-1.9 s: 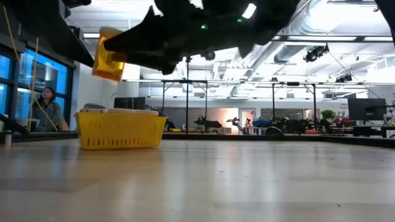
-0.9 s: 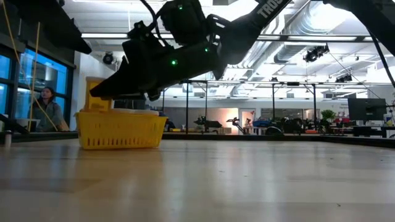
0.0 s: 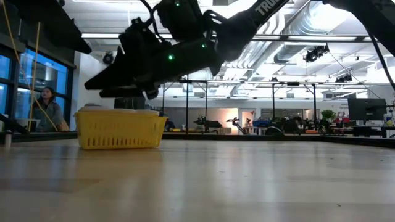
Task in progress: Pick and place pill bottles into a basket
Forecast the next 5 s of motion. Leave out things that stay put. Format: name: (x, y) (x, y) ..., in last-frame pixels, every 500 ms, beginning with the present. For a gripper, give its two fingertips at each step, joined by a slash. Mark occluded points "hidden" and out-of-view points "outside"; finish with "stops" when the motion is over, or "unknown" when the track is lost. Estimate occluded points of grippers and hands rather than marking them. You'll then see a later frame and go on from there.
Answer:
robot's left gripper: (91, 52)/(81, 35) (103, 45)/(101, 35) (110, 36)/(110, 27) (144, 19)/(143, 18) (117, 33)/(116, 32) (91, 31)/(90, 30) (103, 53)/(102, 53) (104, 55)/(103, 54) (104, 55)/(103, 55) (102, 55)/(101, 54) (101, 54)/(100, 53)
robot's right gripper: (88, 83)/(101, 92) (128, 26)/(135, 39) (252, 31)/(251, 38) (266, 33)/(265, 39) (266, 44)/(266, 49) (266, 45)/(266, 50) (266, 45)/(266, 49) (272, 44)/(272, 45) (291, 61)/(291, 61) (302, 65)/(302, 65) (307, 56)/(307, 56)

